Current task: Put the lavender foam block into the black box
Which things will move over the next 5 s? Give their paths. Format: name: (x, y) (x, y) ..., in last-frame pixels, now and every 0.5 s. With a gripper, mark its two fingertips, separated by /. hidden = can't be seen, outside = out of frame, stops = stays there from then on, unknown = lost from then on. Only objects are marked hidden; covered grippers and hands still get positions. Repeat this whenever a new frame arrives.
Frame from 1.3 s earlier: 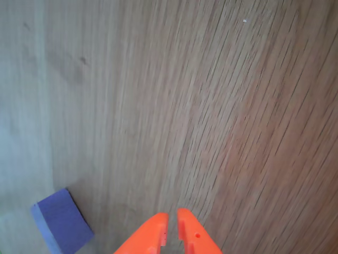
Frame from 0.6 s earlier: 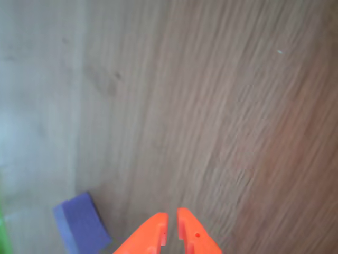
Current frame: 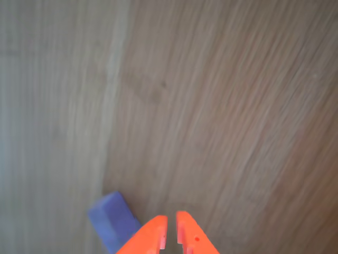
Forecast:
lavender foam block: (115, 224) (131, 184) (146, 145) (158, 115) (155, 128) (153, 141) (155, 149) (166, 139) (172, 150) (175, 154) (165, 154)
orange two-finger gripper: (163, 216)/(181, 211) (164, 216)/(181, 211) (164, 215)/(181, 210) (165, 215)/(182, 210) (164, 215)/(181, 211) (163, 215)/(180, 211) (163, 215)/(181, 210) (165, 214)/(182, 209) (164, 217)/(181, 212) (118, 215)/(181, 212) (80, 213)/(181, 212)

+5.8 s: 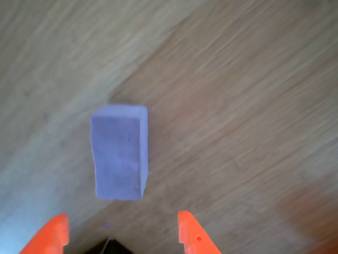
lavender foam block: (120, 151) (114, 171) (106, 192) (102, 210) (123, 215) (143, 221) (159, 226) (160, 229) (160, 233) (159, 192) hidden
orange two-finger gripper: (64, 214)/(182, 211) (52, 218)/(182, 213) (48, 219)/(182, 213) (53, 218)/(182, 212) (77, 218)/(182, 212) (102, 218)/(182, 212) (121, 220)/(182, 214) (123, 226)/(182, 221) (125, 232)/(183, 228) (106, 232)/(181, 230) (114, 227)/(180, 226)

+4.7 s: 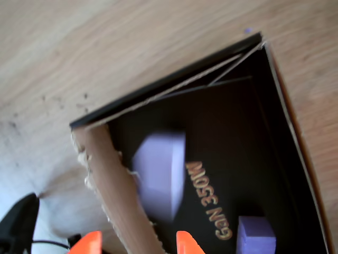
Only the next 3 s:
orange two-finger gripper: (98, 232)/(181, 231) (125, 224)/(180, 222) (151, 216)/(180, 212) (163, 213)/(181, 209) stops

